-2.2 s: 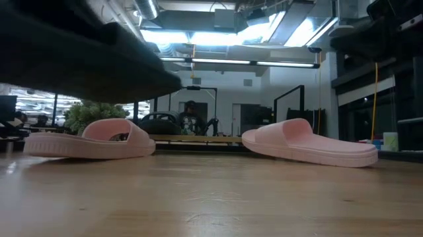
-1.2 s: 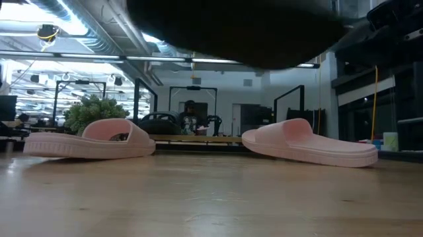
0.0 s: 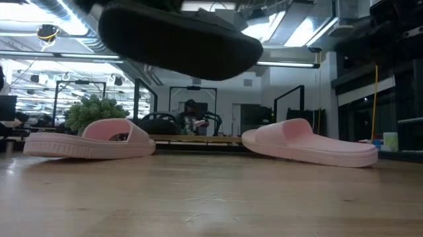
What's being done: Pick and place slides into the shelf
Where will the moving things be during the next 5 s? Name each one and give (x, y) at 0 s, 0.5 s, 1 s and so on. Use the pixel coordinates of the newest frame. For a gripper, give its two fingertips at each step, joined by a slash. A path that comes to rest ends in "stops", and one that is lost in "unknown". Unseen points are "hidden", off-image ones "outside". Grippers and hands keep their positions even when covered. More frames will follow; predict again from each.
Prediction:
black slide sandal: (180, 40) (157, 41) (152, 46) (159, 63) (163, 68) (166, 61) (163, 62) (162, 59) stops
robot's left gripper: (202, 32)/(202, 32) (179, 27)/(179, 27) (176, 36)/(176, 36) (178, 46)/(178, 46) (180, 50)/(180, 50) (183, 41)/(183, 41) (182, 42)/(182, 42) (183, 41)/(183, 41) (182, 39)/(182, 40) (184, 39)/(184, 39) (186, 37)/(183, 44)
robot's right gripper: (337, 51)/(336, 51) (321, 33)/(321, 33) (278, 29)/(278, 29) (236, 43)/(235, 41) (219, 47)/(216, 43) (219, 45)/(215, 39) (207, 52)/(204, 46) (204, 45)/(201, 41) stops

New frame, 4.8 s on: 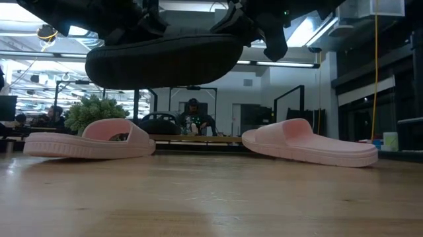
black slide sandal: (164, 58) (163, 57) (168, 57) (187, 57) (201, 63) (208, 81) (214, 98) (218, 110) (215, 113) (211, 115) (207, 117)
robot's left gripper: (185, 39)/(183, 43) (184, 32)/(181, 39) (167, 11)/(163, 16) outside/(146, 1) (145, 14)/(139, 13) (140, 39)/(134, 37) (141, 55)/(135, 55) stops
robot's right gripper: (203, 43)/(203, 43) (204, 44)/(204, 44) (205, 49)/(205, 49) (218, 57)/(218, 57) (228, 33)/(228, 33) (235, 51)/(235, 51) (232, 85)/(232, 85) (226, 92)/(226, 92) (223, 95)/(223, 95) (221, 99)/(221, 99) (215, 110)/(215, 110)

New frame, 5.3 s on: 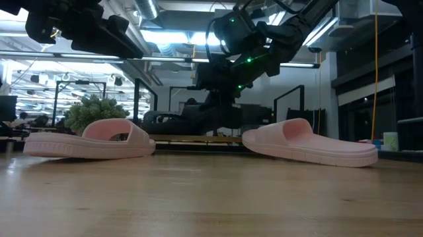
black slide sandal: (205, 118) (199, 116) (197, 116) (198, 117) (199, 118) (202, 121) (201, 122) stops
robot's right gripper: (205, 108)/(205, 108) (197, 97)/(197, 96) (200, 102)/(200, 101) (198, 108)/(198, 104) (200, 113)/(200, 105) (212, 117)/(211, 107) (207, 119)/(206, 109) (209, 118)/(208, 107) (209, 123)/(208, 113) (209, 112)/(209, 106) (212, 105)/(211, 100)

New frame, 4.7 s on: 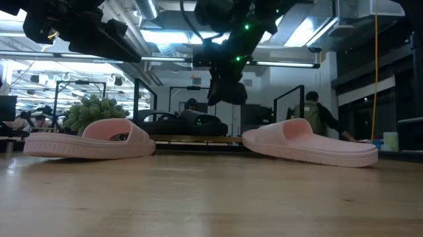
robot's left gripper: (139, 60)/(133, 60) (139, 60)/(132, 60) (145, 63)/(139, 63) (155, 69)/(154, 70) (165, 77)/(166, 80) (167, 91)/(167, 96) (166, 103)/(166, 108) (165, 104)/(165, 110) (161, 106)/(162, 112) (161, 108)/(162, 114) (160, 113)/(160, 113)
robot's right gripper: (210, 107)/(210, 101) (213, 94)/(213, 93) (241, 59)/(241, 59) (254, 39)/(254, 39) (260, 51)/(260, 51) (262, 59)/(261, 59) (262, 60)/(262, 60) (262, 60)/(262, 60) stops

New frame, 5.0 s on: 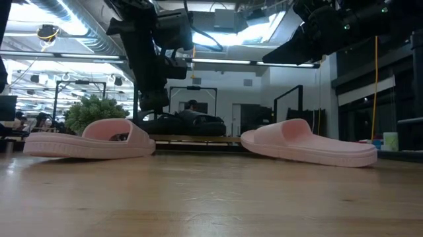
robot's left gripper: (160, 113)/(160, 113) (163, 111)/(163, 111) (163, 112)/(163, 112) (171, 112)/(171, 112) (171, 116)/(171, 116) (170, 113)/(170, 116) (171, 109)/(169, 116) (171, 108)/(170, 115) (170, 110)/(169, 116) stops

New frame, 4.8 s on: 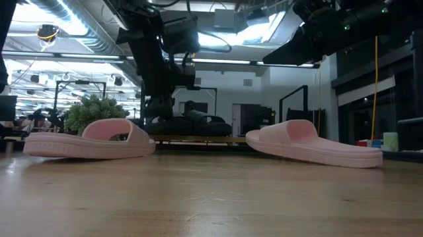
black slide sandal: (206, 124) (206, 124) (207, 124) (211, 124) (218, 124) (220, 125) stops
black slide sandal: (163, 124) (163, 124) (164, 124) (168, 123) (175, 122) (178, 122) (180, 123) stops
pink slide sandal: (313, 145) (313, 145) (313, 145) (319, 146) (327, 146) stops
wooden shelf with black metal frame: (225, 125) (225, 125) (225, 125) (229, 125) (235, 125) (237, 126) stops
robot's left gripper: (170, 115)/(170, 122) (168, 109)/(167, 117) (168, 115)/(168, 115) (176, 114)/(175, 115) (178, 112)/(178, 112) (188, 113)/(188, 113) (184, 116)/(184, 118) (184, 115)/(183, 120) (186, 113)/(183, 121) (186, 66)/(186, 73) (169, 51)/(171, 55)
robot's right gripper: (263, 64)/(263, 64) (263, 64)/(263, 64) (263, 64)/(263, 64) (263, 64)/(263, 64) (263, 64)/(263, 64) (263, 64)/(263, 64) (263, 64)/(263, 65) (264, 64)/(263, 65) (264, 65)/(263, 65) (264, 65)/(264, 65) (266, 78)/(266, 78)

